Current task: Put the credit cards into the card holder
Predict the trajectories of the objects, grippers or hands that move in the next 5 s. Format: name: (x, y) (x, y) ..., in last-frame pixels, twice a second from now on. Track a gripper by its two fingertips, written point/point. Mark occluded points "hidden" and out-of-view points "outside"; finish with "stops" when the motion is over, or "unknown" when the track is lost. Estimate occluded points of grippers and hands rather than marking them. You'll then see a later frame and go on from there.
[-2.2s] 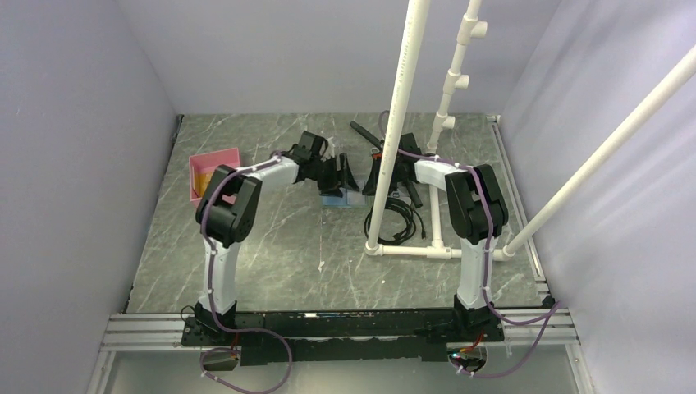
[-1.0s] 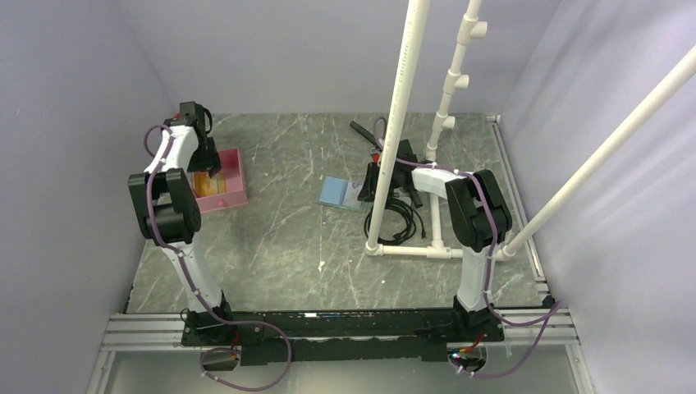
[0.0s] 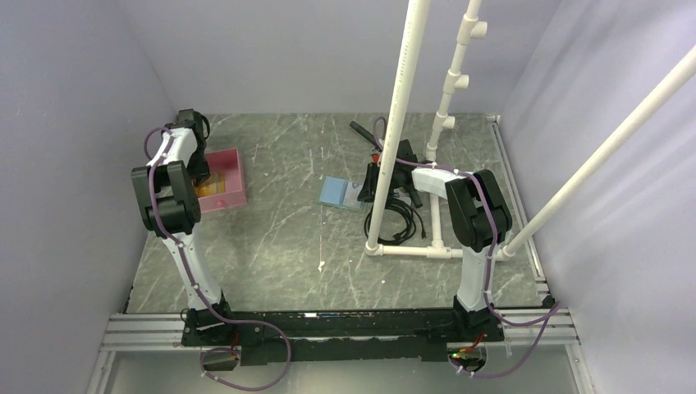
robot's left gripper: (178, 189)/(196, 186) (179, 185)/(194, 182) (178, 181)/(191, 179) (179, 177)/(186, 177) (177, 177)/(189, 176) (177, 180)/(201, 177) (183, 186)/(194, 186) (182, 183)/(191, 183) (183, 181)/(187, 181) (184, 178)/(188, 177) (187, 175)/(187, 175)

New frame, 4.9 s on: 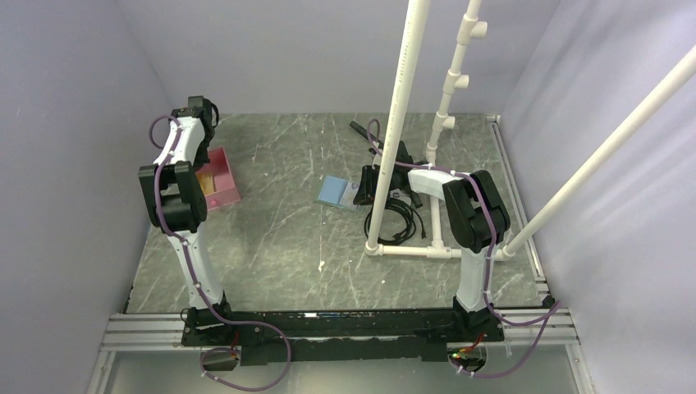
orange credit card: hidden (209, 166) (326, 162) (343, 165) (348, 174) (351, 189) (350, 195) (348, 195) (347, 192) stops
robot's left gripper: (186, 176)/(186, 176) (199, 156)/(199, 156) (322, 161)/(322, 161) (342, 169)/(342, 169) (347, 178)/(347, 178) (331, 184)/(337, 176) (329, 193)/(329, 193) (328, 194)/(328, 194) (328, 195)/(328, 195) (327, 196)/(329, 195) (317, 195)/(317, 195)
robot's right gripper: (354, 202)/(360, 203) (356, 202)/(362, 203) (356, 184)/(368, 188) (350, 178)/(357, 186) (353, 175)/(353, 175) (357, 190)/(357, 190) (357, 194)/(357, 195) (354, 195)/(354, 195) (351, 192)/(351, 192) (346, 191)/(347, 192) (350, 189)/(354, 191)

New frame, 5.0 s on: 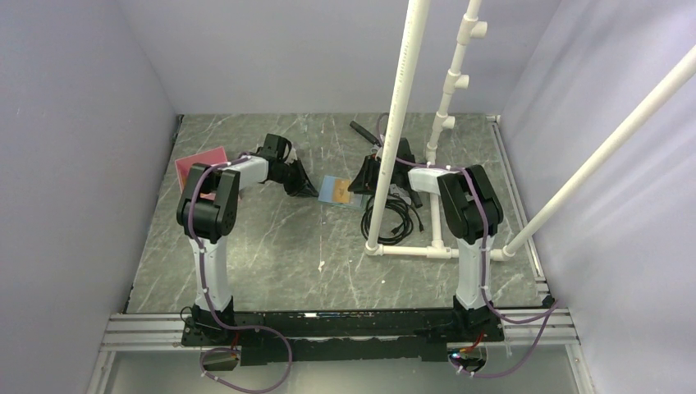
robot's left gripper: (317, 195)/(317, 195) (318, 195)/(318, 195) (316, 196)/(321, 193) (310, 196)/(319, 190) (314, 188)/(322, 182) (320, 191)/(329, 186) (324, 193)/(331, 189) (337, 192)/(345, 188) (343, 189)/(353, 184) (343, 186)/(354, 182) (341, 183)/(352, 178)
robot's right gripper: (350, 189)/(354, 191) (338, 191)/(340, 192) (345, 195)/(349, 196) (343, 193)/(347, 194) (340, 194)/(341, 194) (341, 194)/(341, 194) (341, 194)/(341, 194) (343, 193)/(347, 194) (349, 189)/(357, 194) (347, 184)/(356, 191) (343, 180)/(353, 188)

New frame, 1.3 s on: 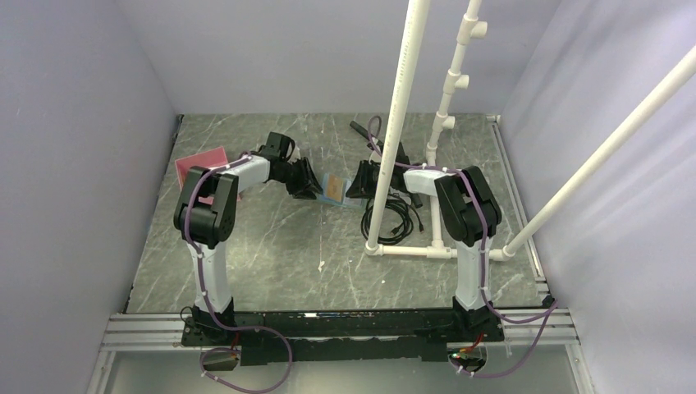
robot's left gripper: (316, 197)/(323, 192) (304, 191)/(314, 184) (320, 189)/(328, 183) (322, 194)/(330, 189) (331, 192)/(338, 189) (342, 190)/(352, 186) (343, 187)/(354, 183) stops
robot's right gripper: (346, 195)/(350, 196) (339, 193)/(341, 193) (341, 194)/(341, 194) (341, 194)/(341, 194) (340, 193)/(341, 194) (351, 190)/(358, 194) (347, 185)/(355, 192) stops

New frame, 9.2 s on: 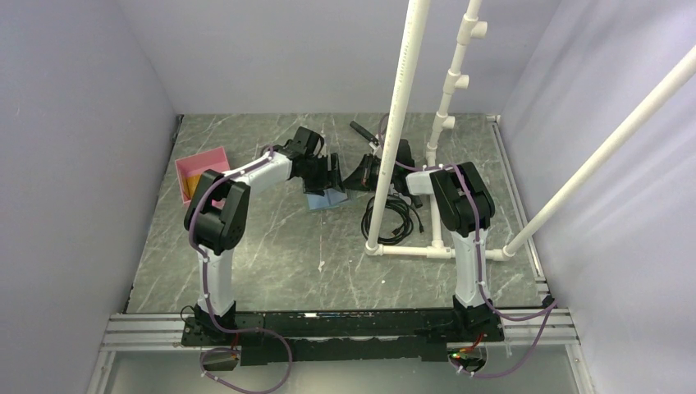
robot's left gripper: (325, 194)/(344, 191) (324, 195)/(344, 192) (324, 197)/(342, 193) (322, 198)/(337, 193) (314, 201)/(328, 196) (315, 201)/(327, 196) (315, 201)/(326, 196) (315, 201)/(325, 197) (316, 201)/(324, 198) (315, 204)/(321, 201) (318, 207)/(322, 205)
robot's right gripper: (342, 185)/(342, 185) (342, 186)/(342, 186) (342, 187)/(342, 188) (341, 187)/(342, 188) (339, 188)/(341, 190) (340, 190)/(342, 192) (341, 194)/(342, 195) (340, 196)/(341, 197) (336, 194)/(336, 194) (331, 193)/(332, 193) (325, 193)/(325, 193)

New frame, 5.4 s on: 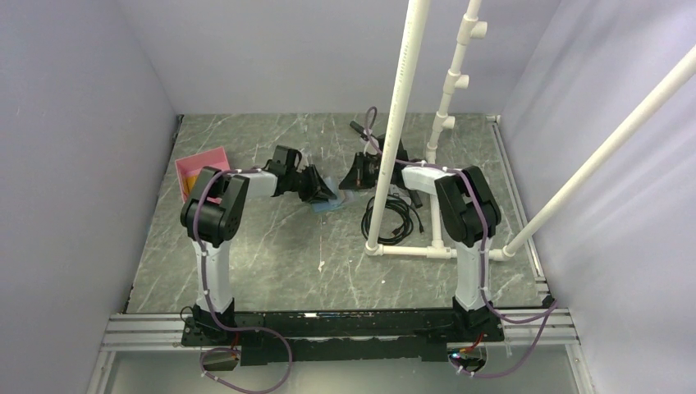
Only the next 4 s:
robot's left gripper: (333, 199)/(336, 197) (323, 207)/(334, 198) (301, 206)/(312, 198) (307, 215)/(311, 214) (318, 210)/(320, 208) (303, 204)/(318, 196) (191, 177)/(221, 163) (172, 186)/(200, 176) (167, 191)/(192, 185)
robot's right gripper: (339, 188)/(339, 188) (343, 195)/(343, 195) (339, 198)/(339, 198) (335, 196)/(336, 196) (338, 192)/(338, 192) (359, 195)/(366, 196) (348, 195)/(358, 197) (345, 192)/(354, 194) (344, 192)/(353, 194)

